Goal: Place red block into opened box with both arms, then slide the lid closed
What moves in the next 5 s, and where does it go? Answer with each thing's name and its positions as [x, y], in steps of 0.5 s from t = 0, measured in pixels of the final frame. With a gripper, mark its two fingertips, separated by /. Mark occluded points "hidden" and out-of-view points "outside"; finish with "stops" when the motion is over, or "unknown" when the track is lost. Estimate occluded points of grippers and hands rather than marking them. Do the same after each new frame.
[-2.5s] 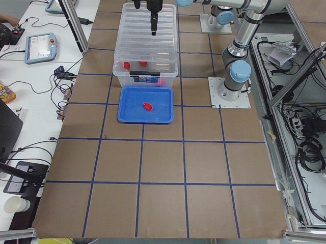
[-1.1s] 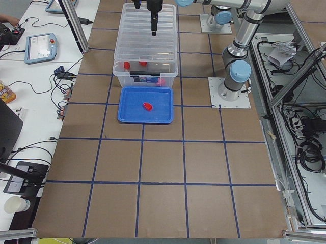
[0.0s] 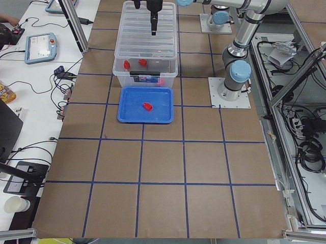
red block: [148, 106] [148, 106] [148, 106] [148, 106] [148, 106] [148, 106] [148, 106] [148, 107] [148, 107] [143, 98] [137, 88]
clear ribbed plastic lid: [147, 29] [148, 25] [148, 21] stops
black two-finger gripper: [154, 35]/[154, 32] [154, 35]/[154, 32] [154, 36]/[154, 33] [152, 45]/[152, 42] [150, 71]/[150, 67] [146, 94]/[147, 90] [142, 106]/[144, 101] [144, 109]/[147, 104] [146, 113]/[149, 106] [143, 103]/[145, 97] [139, 92]/[140, 88]

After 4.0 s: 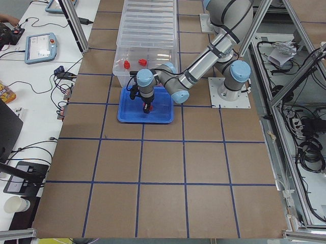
red block: [148, 107] [142, 97] [137, 88] [136, 75] [140, 60] [142, 61] [143, 66] [144, 70] hidden hidden hidden
black two-finger gripper: [146, 113]/[149, 106] [142, 102]/[144, 97] [138, 92]/[140, 87] [138, 78]/[139, 75] [142, 62]/[143, 59] [144, 63]/[144, 60] [146, 68]/[146, 65] [146, 72]/[147, 69] [145, 73]/[146, 69] [144, 62]/[145, 59] [144, 46]/[144, 42]

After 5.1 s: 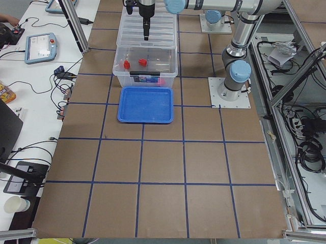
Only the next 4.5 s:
clear ribbed plastic lid: [148, 21] [148, 26] [147, 32] [147, 36] stops
black two-finger gripper: [146, 40]/[146, 37] [149, 41]/[149, 38] [152, 42]/[152, 38] [154, 42]/[154, 39] stops

